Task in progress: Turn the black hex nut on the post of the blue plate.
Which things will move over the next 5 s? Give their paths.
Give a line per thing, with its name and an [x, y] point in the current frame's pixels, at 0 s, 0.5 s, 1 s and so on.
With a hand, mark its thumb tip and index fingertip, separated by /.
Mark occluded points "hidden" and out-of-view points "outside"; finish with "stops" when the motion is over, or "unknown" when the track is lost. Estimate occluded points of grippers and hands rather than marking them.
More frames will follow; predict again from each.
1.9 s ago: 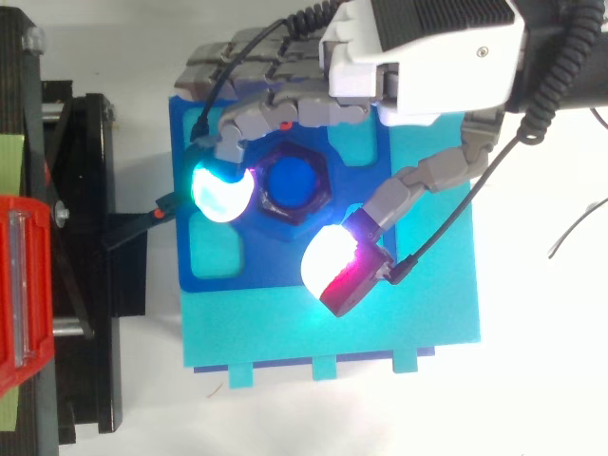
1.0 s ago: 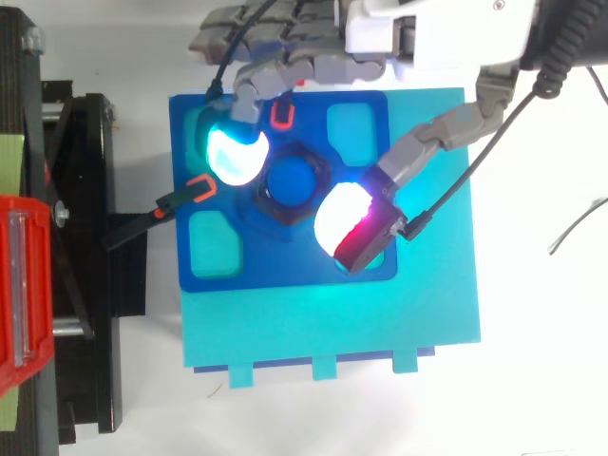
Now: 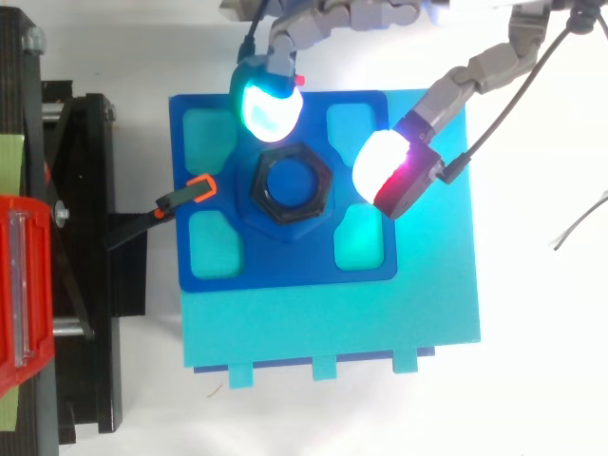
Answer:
five-fingered robot hand: [376, 169]/[272, 118] [377, 161]/[265, 106] [353, 195]/[245, 134] [323, 238]/[222, 173] [332, 237]/[233, 176] [343, 219]/[238, 162] [354, 187]/[253, 132] [358, 181]/[251, 122] [340, 222]/[232, 156] [332, 248]/[229, 181] [340, 235]/[237, 171]

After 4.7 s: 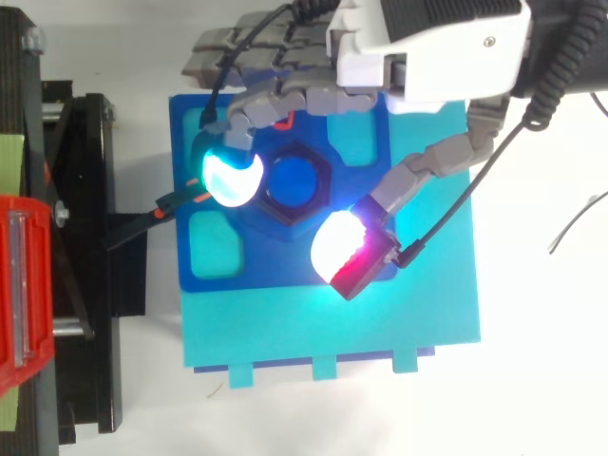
five-fingered robot hand: [334, 249]/[233, 183] [343, 226]/[240, 163] [352, 202]/[247, 142] [352, 196]/[245, 135] [338, 223]/[230, 157] [330, 252]/[226, 184] [334, 251]/[234, 187] [339, 231]/[238, 169] [343, 212]/[242, 151] [352, 180]/[252, 120] [348, 195]/[237, 130]

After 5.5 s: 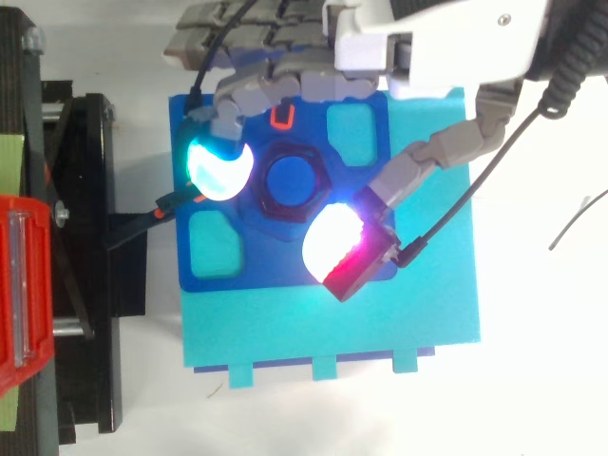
five-fingered robot hand: [328, 246]/[219, 176] [326, 255]/[221, 185] [325, 264]/[223, 195] [323, 274]/[224, 204] [328, 261]/[230, 193] [332, 250]/[233, 184] [344, 221]/[244, 159] [357, 187]/[257, 130] [348, 189]/[245, 127] [324, 215]/[217, 144] [315, 237]/[209, 163]

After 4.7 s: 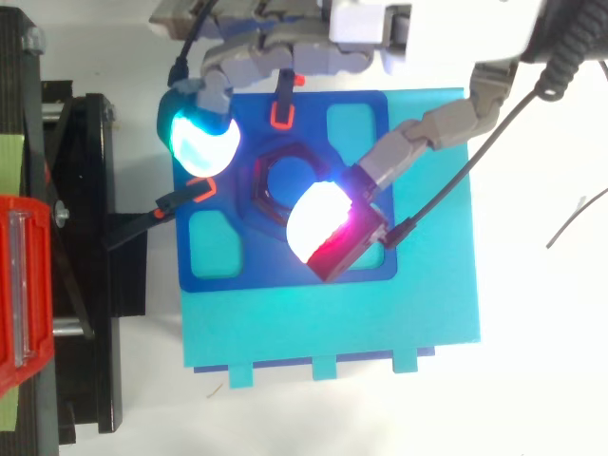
five-fingered robot hand: [314, 225]/[205, 150] [316, 245]/[212, 171] [317, 265]/[219, 192] [318, 278]/[226, 206] [317, 272]/[226, 202] [323, 257]/[229, 189] [328, 240]/[233, 173] [334, 222]/[236, 156] [329, 251]/[224, 182] [319, 299]/[216, 229] [316, 310]/[220, 240]

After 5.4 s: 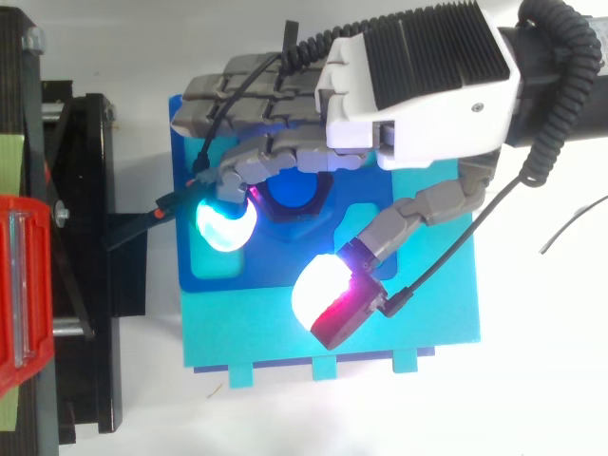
five-fingered robot hand: [316, 294]/[226, 228] [321, 278]/[232, 214] [329, 251]/[235, 190] [342, 221]/[240, 163] [347, 209]/[242, 151] [347, 208]/[239, 147] [345, 212]/[236, 148] [335, 239]/[230, 173] [326, 266]/[224, 197] [326, 267]/[225, 200] [332, 251]/[231, 187]

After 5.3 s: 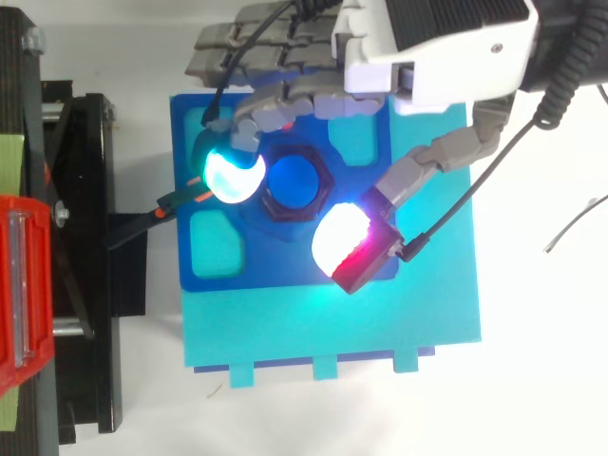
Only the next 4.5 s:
five-fingered robot hand: [336, 241]/[235, 180] [357, 203]/[253, 145] [363, 190]/[261, 132] [359, 187]/[256, 127] [342, 208]/[237, 142] [322, 239]/[221, 167] [323, 261]/[227, 192] [332, 256]/[235, 193] [334, 244]/[236, 182] [347, 220]/[243, 160]

